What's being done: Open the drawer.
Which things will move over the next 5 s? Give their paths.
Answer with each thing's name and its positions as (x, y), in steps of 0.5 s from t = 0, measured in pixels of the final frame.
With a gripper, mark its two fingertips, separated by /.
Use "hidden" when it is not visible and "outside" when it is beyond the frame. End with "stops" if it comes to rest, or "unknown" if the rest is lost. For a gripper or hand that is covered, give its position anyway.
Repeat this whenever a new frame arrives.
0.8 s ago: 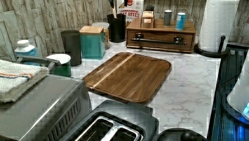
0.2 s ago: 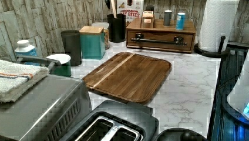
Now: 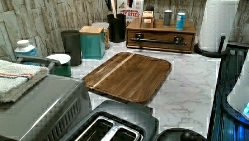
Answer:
black robot gripper: (110, 11)/(130, 7) (123, 18)/(137, 14) (137, 27)/(145, 22) (143, 31)/(148, 25) (149, 35)/(152, 29) (153, 38)/(155, 31) (150, 37)/(153, 31) (155, 44)/(157, 37) (156, 49)/(158, 42) (153, 52)/(156, 44) (154, 53)/(156, 46)

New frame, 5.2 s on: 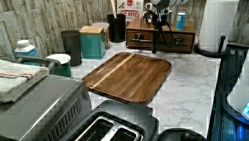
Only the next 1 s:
black robot gripper: (154, 53)/(156, 46) (151, 55)/(154, 48) (146, 61)/(149, 54)

